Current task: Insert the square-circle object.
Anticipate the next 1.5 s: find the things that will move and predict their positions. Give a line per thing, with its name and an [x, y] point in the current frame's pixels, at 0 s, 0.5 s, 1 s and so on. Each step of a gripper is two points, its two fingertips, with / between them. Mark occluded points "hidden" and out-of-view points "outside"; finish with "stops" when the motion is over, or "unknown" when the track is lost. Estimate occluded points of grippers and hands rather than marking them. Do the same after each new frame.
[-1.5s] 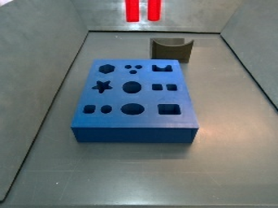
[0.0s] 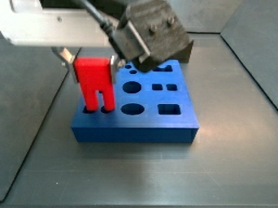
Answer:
red square-circle peg: [96, 82] [91, 88] [86, 95] [87, 106]
blue shape-sorting board: [135, 100] [132, 101] [129, 102] [129, 106]
robot gripper: [76, 82]/[114, 83] [73, 89]/[109, 90] [70, 96]/[104, 97] [72, 108]/[107, 112]

